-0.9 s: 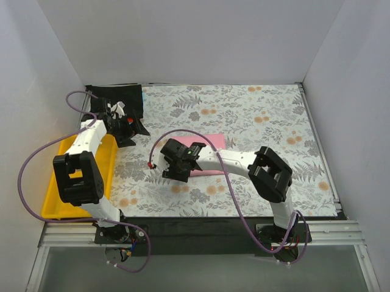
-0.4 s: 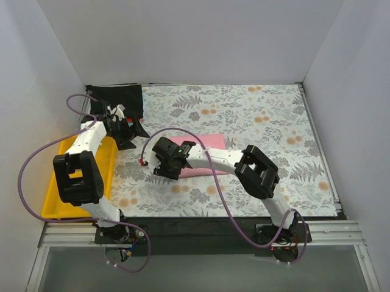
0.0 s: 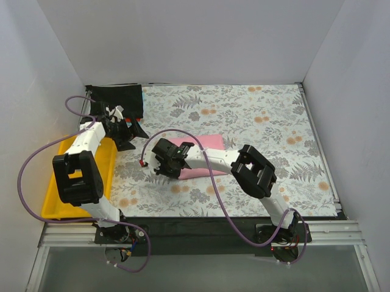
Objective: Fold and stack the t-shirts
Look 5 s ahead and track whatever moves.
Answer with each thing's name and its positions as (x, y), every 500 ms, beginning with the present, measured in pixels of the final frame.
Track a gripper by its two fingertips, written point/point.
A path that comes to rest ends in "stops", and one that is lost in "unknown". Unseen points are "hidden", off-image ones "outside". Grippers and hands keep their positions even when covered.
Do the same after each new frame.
pink folded t-shirt: (199, 156) (200, 155) (200, 156) (193, 147) (180, 128) (160, 103) (150, 100) (143, 95) (136, 92) (125, 92) (121, 96)
robot's left gripper: (135, 147)/(149, 137) (149, 159)/(158, 147) (164, 163)/(172, 149) (176, 153)/(177, 151) (168, 123)/(169, 123) (150, 93)/(152, 94) (141, 92)/(143, 92) (136, 86)/(137, 86) (126, 84)/(128, 84) (112, 83)/(113, 83) (103, 90)/(104, 90)
robot's right gripper: (171, 176)/(171, 176) (171, 171)/(171, 171) (168, 165)/(168, 165) (167, 161)/(167, 161) (183, 146)/(192, 134) (198, 143)/(208, 130) stops

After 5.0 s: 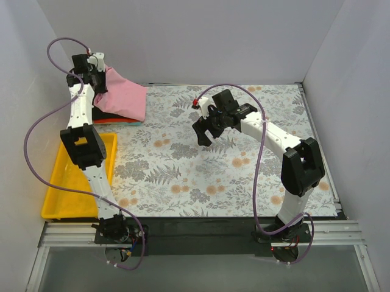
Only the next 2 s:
pink folded t-shirt: (121, 96) (116, 99) stops
robot's left gripper: (105, 89)/(106, 89) (90, 91)/(104, 92) (74, 71)/(95, 72) (159, 113)/(175, 117) (152, 135)/(169, 137)
robot's right gripper: (199, 143)/(210, 131) (199, 146)/(209, 134) (220, 128)/(233, 118) (258, 141)/(276, 134) (257, 155)/(274, 148)

